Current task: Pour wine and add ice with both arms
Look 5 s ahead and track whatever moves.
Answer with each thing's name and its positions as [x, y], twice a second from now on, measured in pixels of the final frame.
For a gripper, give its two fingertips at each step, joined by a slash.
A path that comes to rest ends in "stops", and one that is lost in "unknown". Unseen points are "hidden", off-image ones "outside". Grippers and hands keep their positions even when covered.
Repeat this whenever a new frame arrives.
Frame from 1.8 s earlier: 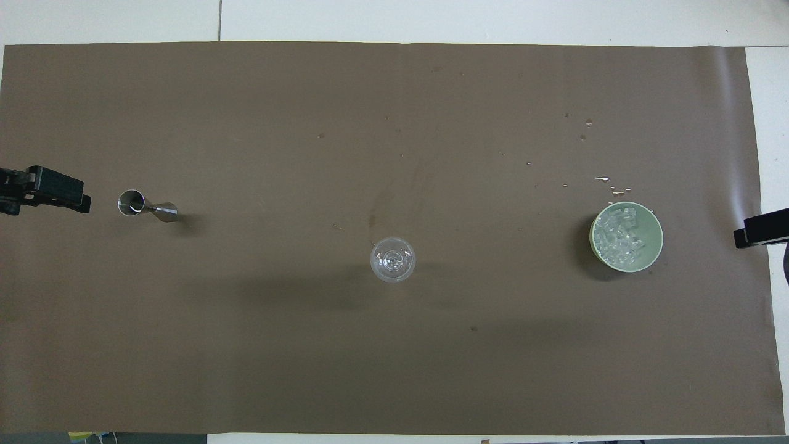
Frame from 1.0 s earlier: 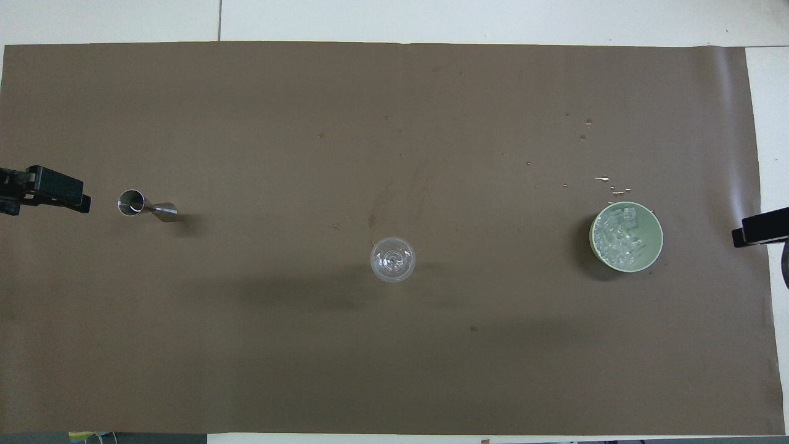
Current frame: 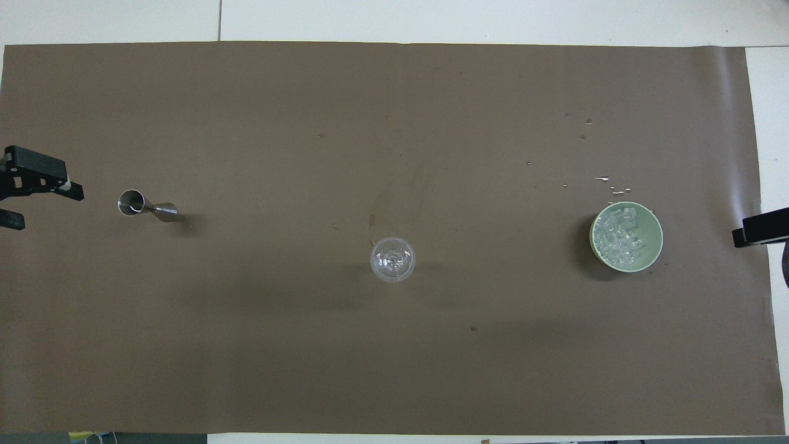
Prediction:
steel jigger: [147, 206] [147, 206] [147, 206] [147, 206] [147, 206] [147, 206] [147, 209] [142, 200] [152, 190] [256, 227] [326, 244]
robot's left gripper: [75, 192]/[20, 220] [65, 153]/[50, 208] [89, 158]/[86, 207] [110, 167]/[115, 210] [133, 180]/[141, 222] [146, 193]/[157, 235] [153, 199]/[160, 222] [152, 198]/[155, 208] [165, 183]/[167, 196] [262, 223]/[261, 236] [329, 241]/[328, 254]
robot's right gripper: outside/[741, 238] outside/[741, 238] outside/[741, 238] outside/[741, 238] outside/[741, 238] outside/[741, 238] outside/[741, 238] outside/[741, 238] outside/[742, 238] outside/[728, 228] [715, 229]/[659, 233]

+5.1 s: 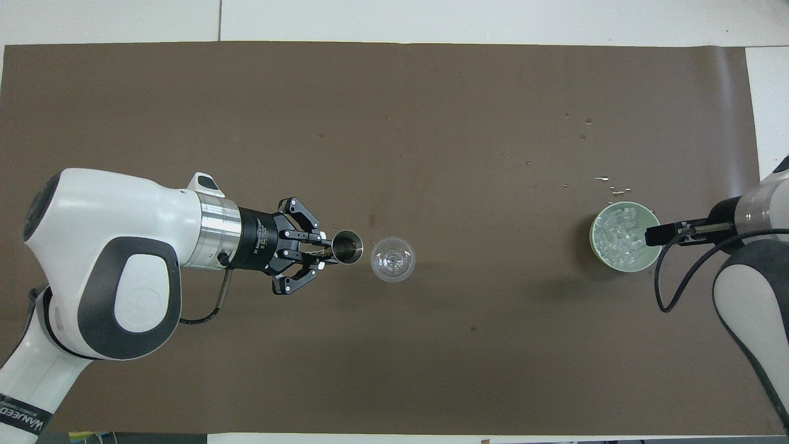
steel jigger: [341, 248] [355, 251] [364, 254] [367, 256] [370, 260] [371, 257] [376, 255] [368, 245] [336, 227] [282, 208] [211, 189]
robot's left gripper: [336, 244]/[335, 257] [342, 244]/[342, 257] [347, 242]/[347, 255] [345, 241]/[343, 254] [350, 244]/[346, 256] [350, 235]/[345, 246] [358, 237]/[352, 249] [357, 228]/[352, 240] [330, 213]/[327, 226] [270, 194]/[267, 207] [208, 182]/[209, 193]
robot's right gripper: [702, 233]/[649, 238] [664, 233]/[626, 236] [645, 237]/[615, 238] [636, 247]/[610, 246] [637, 249]/[611, 249] [637, 245]/[612, 245] [636, 246]/[613, 246] [636, 247]/[615, 247] stops

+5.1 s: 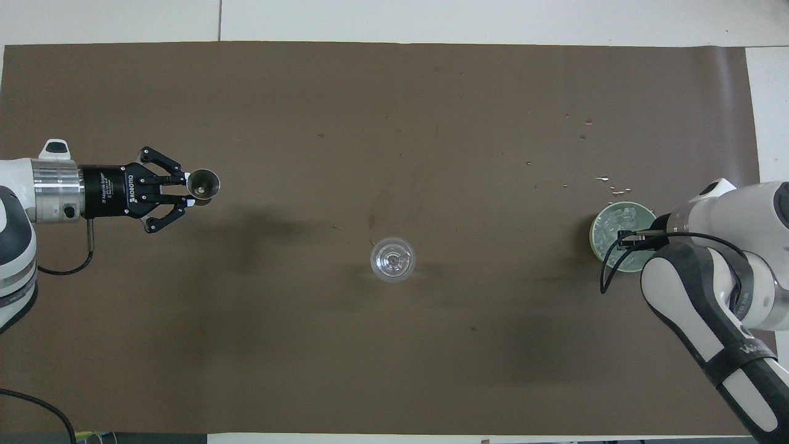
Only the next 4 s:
steel jigger: [202, 186] [164, 179] [143, 178] [140, 185] stops
robot's left gripper: [203, 180]/[204, 192] [168, 173]/[171, 184] [146, 171]/[151, 181] [146, 180]/[151, 188] [127, 174]/[143, 209] [96, 178]/[106, 223] [96, 151]/[75, 197] [102, 161]/[54, 189] [115, 164]/[51, 173]
robot's right gripper: [633, 244]/[620, 244] [614, 228]/[598, 227] [430, 260]/[413, 255] [389, 269]/[374, 264] [395, 268]/[378, 261] [424, 255]/[386, 241] [590, 211]/[529, 203] [715, 203]/[652, 197] [777, 218]/[709, 219]

